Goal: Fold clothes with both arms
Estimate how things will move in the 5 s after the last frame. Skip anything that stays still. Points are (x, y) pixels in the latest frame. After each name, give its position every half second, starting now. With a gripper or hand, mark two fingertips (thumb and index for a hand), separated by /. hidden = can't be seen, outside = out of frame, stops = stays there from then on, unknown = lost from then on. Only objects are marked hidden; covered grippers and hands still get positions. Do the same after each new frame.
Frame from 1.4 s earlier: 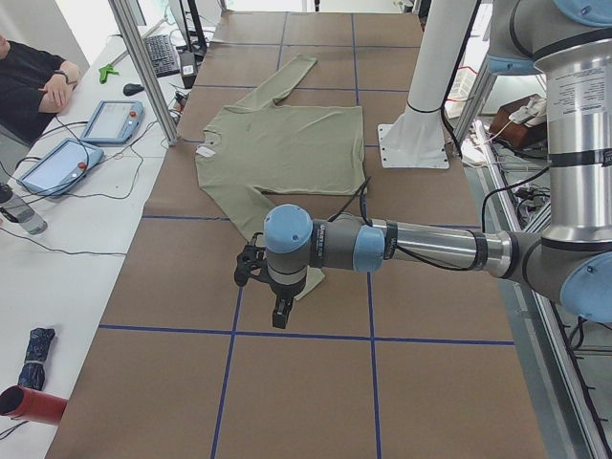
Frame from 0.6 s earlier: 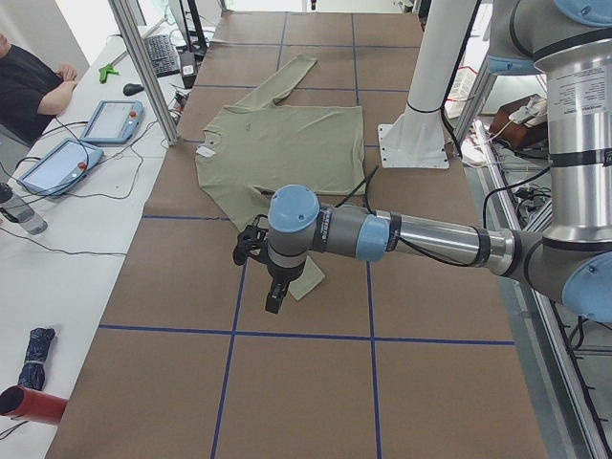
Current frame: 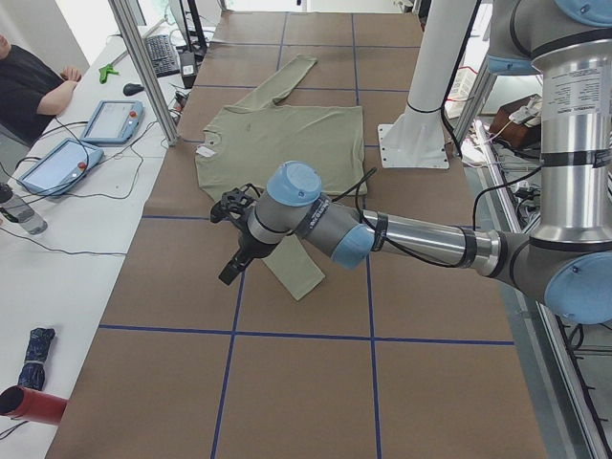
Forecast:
robot's right gripper: (299, 8)/outside (294, 22)/(293, 15) (295, 41)/(296, 36) (298, 52)/(298, 47) (300, 57)/(300, 51) (301, 58)/(300, 53) (301, 59)/(300, 54) (300, 60)/(299, 56) (298, 59)/(298, 58) (294, 57)/(294, 56) (288, 43)/(288, 43)

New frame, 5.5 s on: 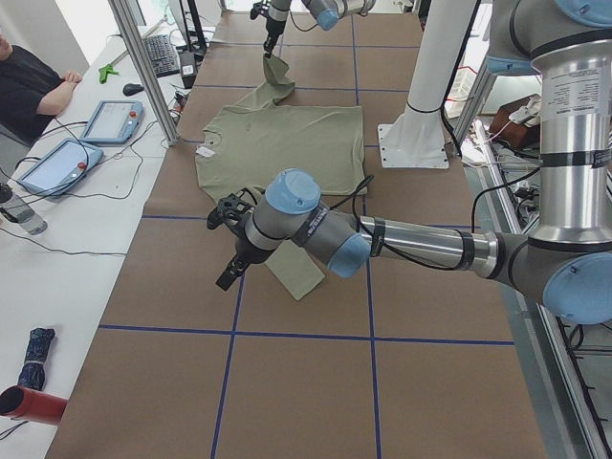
hand on the right: outside outside outside outside outside (48, 77)/(54, 83) (35, 65)/(37, 72) (22, 54)/(20, 61) (17, 48)/(14, 52) (21, 48)/(20, 47) (23, 48)/(22, 44)
robot's left gripper: (223, 285)/(245, 259) (222, 290)/(244, 264) (224, 298)/(245, 271) (224, 309)/(245, 281) (224, 312)/(245, 284) (224, 312)/(244, 284) (220, 306)/(242, 279) (241, 278)/(264, 255) (279, 278)/(297, 256) (300, 278)/(317, 259) (309, 283)/(326, 265)
robot's right gripper: (267, 60)/(268, 60) (240, 90)/(241, 90) (233, 115)/(233, 114) (242, 135)/(242, 135) (241, 143)/(241, 143) (234, 146)/(236, 143) (227, 138)/(235, 125) (230, 99)/(236, 87) (246, 59)/(245, 49) (263, 31)/(260, 23) (269, 26)/(266, 18)

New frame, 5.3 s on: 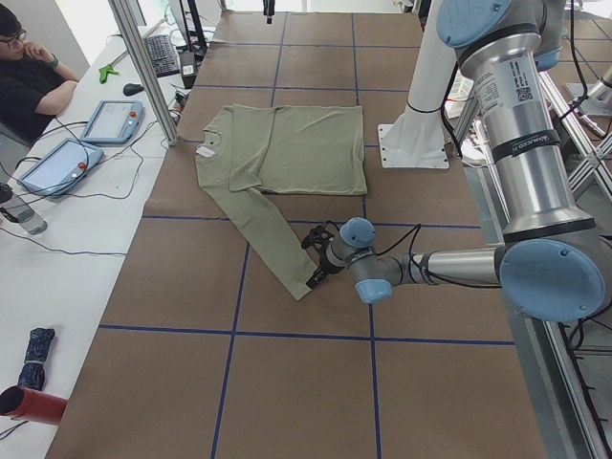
olive long-sleeved shirt: (274, 169) (274, 168) (274, 167) (274, 165) (274, 161) (275, 155) (277, 153) stops
robot's left gripper: (310, 285)/(326, 269) (313, 284)/(324, 273) (314, 279)/(317, 276) (290, 251)/(290, 251) (245, 194)/(245, 194) (231, 126)/(231, 126) (246, 92)/(246, 92) (265, 93)/(266, 93) (271, 94)/(277, 86) (262, 103)/(274, 89) (247, 127)/(262, 113)
robot's right gripper: (270, 26)/(266, 18) (270, 26)/(266, 18) (270, 26)/(267, 18) (277, 25)/(274, 17) (282, 22)/(280, 14) (283, 21)/(282, 13) (283, 20)/(281, 12) (282, 19)/(281, 11) (282, 19)/(281, 11) (275, 24)/(272, 16) (265, 58)/(264, 49)

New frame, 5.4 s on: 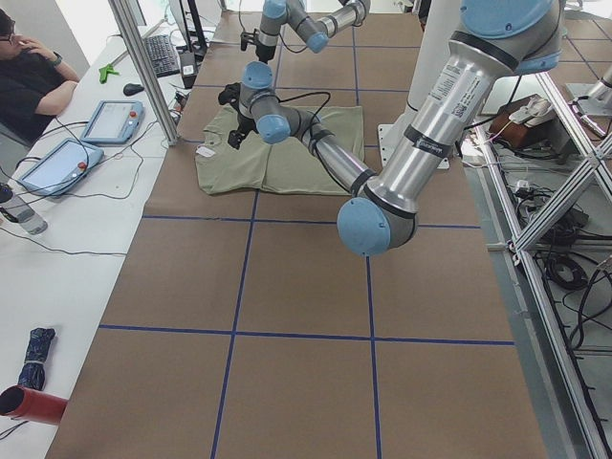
robot's right gripper: (259, 94)/(259, 81) (259, 124)/(259, 110) (260, 132)/(259, 120) (260, 136)/(259, 126) (260, 136)/(260, 128) (262, 137)/(261, 129) (261, 132)/(261, 132) (259, 120)/(259, 119) (254, 103)/(253, 103) (252, 100)/(252, 100) (256, 108)/(254, 97)

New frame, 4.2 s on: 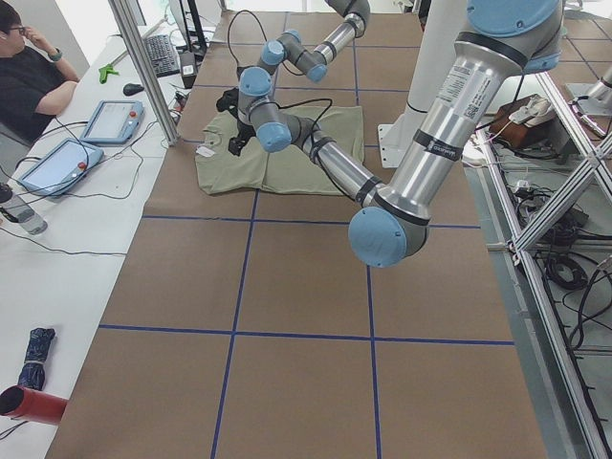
hand on the right: (25, 36)/(17, 27) (23, 43)/(17, 33) stops
robot's left gripper: (238, 154)/(256, 139) (238, 154)/(257, 139) (247, 157)/(261, 139) (288, 161)/(294, 139) (322, 173)/(322, 152) (350, 184)/(347, 166) (361, 195)/(357, 178) (365, 197)/(361, 181) (363, 190)/(362, 185) (362, 175)/(362, 174) (362, 166)/(362, 165)
robot's right gripper: (252, 101)/(252, 101) (252, 103)/(251, 100) (262, 106)/(261, 93) (298, 87)/(299, 78) (333, 79)/(337, 73) (344, 82)/(349, 78) (344, 82)/(349, 79) (344, 82)/(348, 79) (343, 84)/(348, 80) (345, 91)/(350, 87) (349, 105)/(353, 101)

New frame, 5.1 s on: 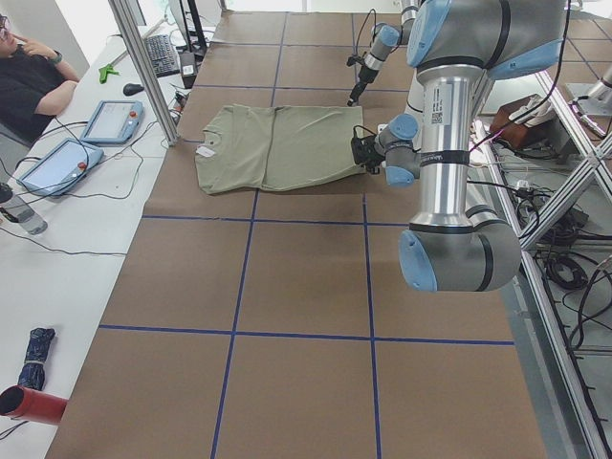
hand on the right: (20, 46)/(12, 35) (20, 46)/(13, 36) (20, 46)/(13, 37) (19, 47)/(13, 39) (19, 47)/(13, 39) (20, 48)/(13, 39) (20, 47)/(12, 39) (19, 47)/(12, 43) (18, 46)/(11, 49) (19, 46)/(11, 52) (20, 46)/(12, 46)
robot's left gripper: (362, 165)/(362, 165) (362, 165)/(362, 164) (362, 166)/(362, 165) (362, 166)/(362, 165) (362, 166)/(362, 165) (362, 165)/(362, 164) (363, 160)/(363, 160) (381, 123)/(380, 122) (357, 115)/(357, 114) (303, 135)/(303, 134) (269, 153)/(269, 152)
robot's right gripper: (349, 108)/(353, 104) (351, 110)/(355, 105) (356, 112)/(359, 107) (356, 111)/(360, 106) (355, 111)/(358, 107) (356, 111)/(358, 108) (356, 104)/(356, 104) (365, 65)/(365, 64) (347, 60)/(347, 59) (310, 71)/(310, 71) (279, 82)/(279, 82)

